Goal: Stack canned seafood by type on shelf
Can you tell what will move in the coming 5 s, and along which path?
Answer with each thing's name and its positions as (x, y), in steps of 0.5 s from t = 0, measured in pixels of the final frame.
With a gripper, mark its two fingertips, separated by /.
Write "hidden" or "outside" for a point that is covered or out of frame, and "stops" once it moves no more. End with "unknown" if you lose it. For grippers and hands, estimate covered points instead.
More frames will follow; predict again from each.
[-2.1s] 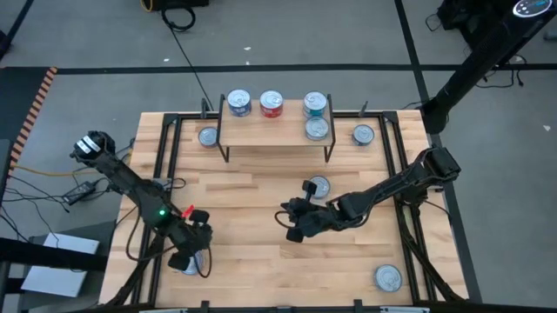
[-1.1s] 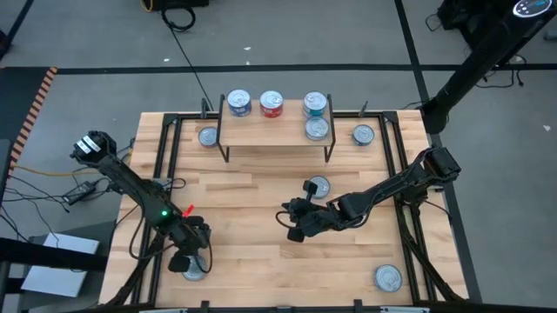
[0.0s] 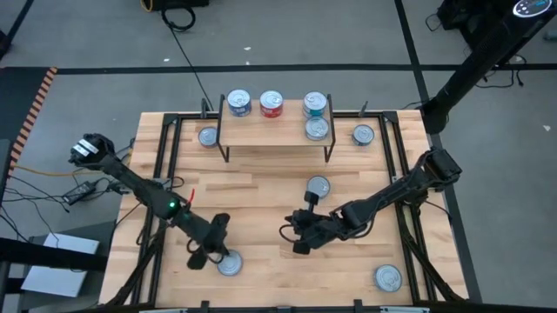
red-labelled seafood can: (229, 263) (230, 264) (231, 265) (234, 263) (236, 261) (239, 257) (241, 253) (253, 249) (260, 246) stops
robot's left gripper: (229, 254)/(229, 254) (235, 249)/(235, 250) (240, 244)/(240, 244) (234, 254)/(234, 254) (242, 249)/(242, 249) (256, 236)/(256, 236) (251, 246)/(251, 246) (255, 241)/(255, 241) (272, 230)/(272, 230) (269, 220)/(269, 220) (254, 214)/(254, 214)
robot's right gripper: (286, 219)/(286, 218) (287, 220)/(287, 220) (287, 220)/(287, 220) (288, 221)/(288, 220) (288, 222)/(288, 221) (293, 220)/(293, 220) (295, 221)/(295, 220) (295, 221)/(295, 221) (295, 224)/(296, 223) (289, 229)/(289, 228) (269, 249)/(269, 248)

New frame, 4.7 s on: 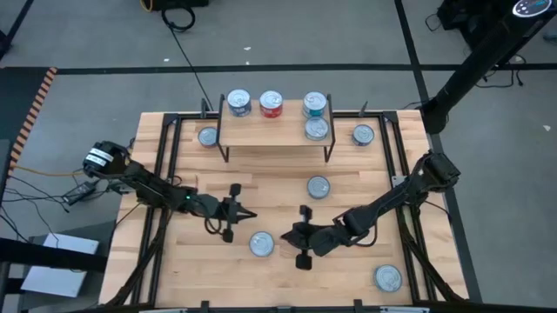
red-labelled seafood can: (261, 244) (261, 244) (261, 244) (260, 241) (260, 240) (258, 234) (258, 233) (260, 231) (262, 229) stops
robot's right gripper: (281, 237)/(282, 236) (264, 254)/(264, 253) (265, 262)/(265, 261) (265, 255)/(265, 254) (264, 251)/(264, 251) (262, 244)/(262, 244) (258, 235)/(259, 234) (260, 233)/(261, 232) (265, 233)/(265, 232) (268, 231)/(269, 226) (265, 234)/(271, 218)

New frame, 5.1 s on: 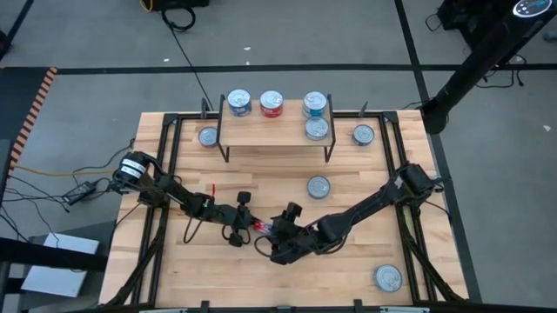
red-labelled seafood can: (265, 228) (264, 228) (264, 228) (268, 226) (271, 208) (271, 162) (275, 132) (276, 130) stops
robot's left gripper: (260, 222)/(260, 222) (261, 221)/(261, 222) (261, 221)/(261, 221) (261, 221)/(261, 221) (256, 229)/(256, 229) stops
robot's right gripper: (265, 235)/(271, 218) (266, 237)/(271, 221) (267, 234)/(270, 224) (269, 233)/(271, 224) (276, 219)/(278, 210) (271, 166)/(273, 159) (278, 137)/(278, 129) (275, 140)/(277, 131) (273, 140)/(278, 126) (271, 140)/(278, 125) (267, 143)/(273, 129)

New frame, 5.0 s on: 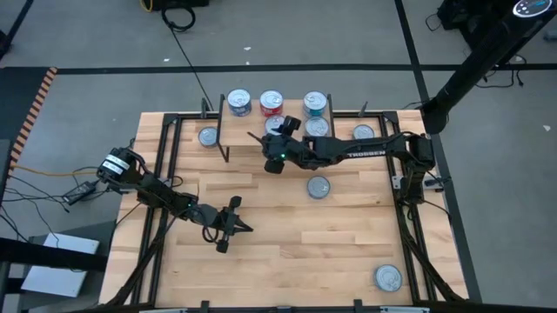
blue-labelled seafood can: (319, 187) (319, 187) (319, 187) (319, 187) (319, 187) (319, 187) hidden (309, 199) (308, 200) (301, 205) (293, 209)
robot's right gripper: (267, 143)/(273, 129) (271, 147)/(271, 146) (271, 142)/(271, 141) (287, 165)/(287, 165) (324, 210)/(324, 210) (347, 216)/(347, 216) (324, 191)/(324, 191) (308, 194)/(308, 194) (305, 210)/(306, 210) (318, 197)/(318, 196) (300, 207)/(300, 206)

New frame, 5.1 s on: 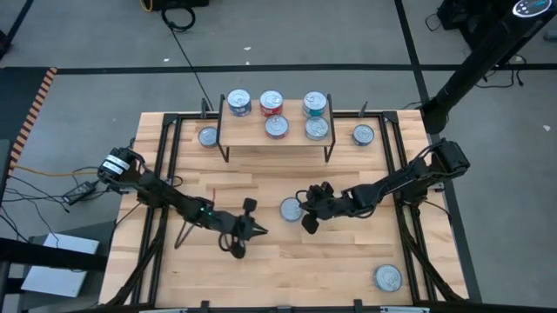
blue-labelled seafood can: (292, 210) (292, 210) (292, 210) (292, 209) (294, 209) (291, 205) (284, 213) (272, 230) (268, 237) (264, 235) (262, 231)
robot's left gripper: (267, 231)/(267, 232) (279, 218)/(277, 224) (281, 210)/(279, 216) (283, 211)/(280, 216) (285, 213)/(281, 218) (288, 214)/(287, 215) (278, 220)/(277, 220) (270, 232)/(270, 232) (266, 240)/(266, 240) (264, 232)/(264, 232) (260, 230)/(260, 230)
robot's right gripper: (299, 207)/(299, 206) (301, 218)/(301, 218) (299, 221)/(299, 221) (298, 221)/(298, 221) (297, 222)/(297, 221) (297, 224)/(297, 223) (292, 227)/(292, 226) (292, 234)/(292, 233) (291, 234)/(292, 234) (292, 235)/(292, 233) (291, 228)/(292, 222)

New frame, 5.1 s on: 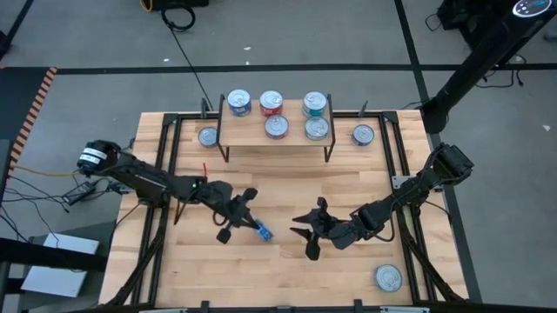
blue-labelled seafood can: (262, 230) (264, 231) (266, 234) (267, 235) (265, 233) (263, 232) (259, 221) (249, 170) (245, 144) (241, 132) (240, 130)
robot's left gripper: (259, 230)/(259, 230) (261, 231)/(260, 233) (260, 228)/(257, 234) (264, 224)/(257, 239) (268, 223)/(261, 238) (268, 225)/(260, 239) (263, 224)/(258, 232) (251, 170)/(251, 177) (242, 138)/(245, 145) (241, 131)/(244, 140) (243, 131)/(246, 142)

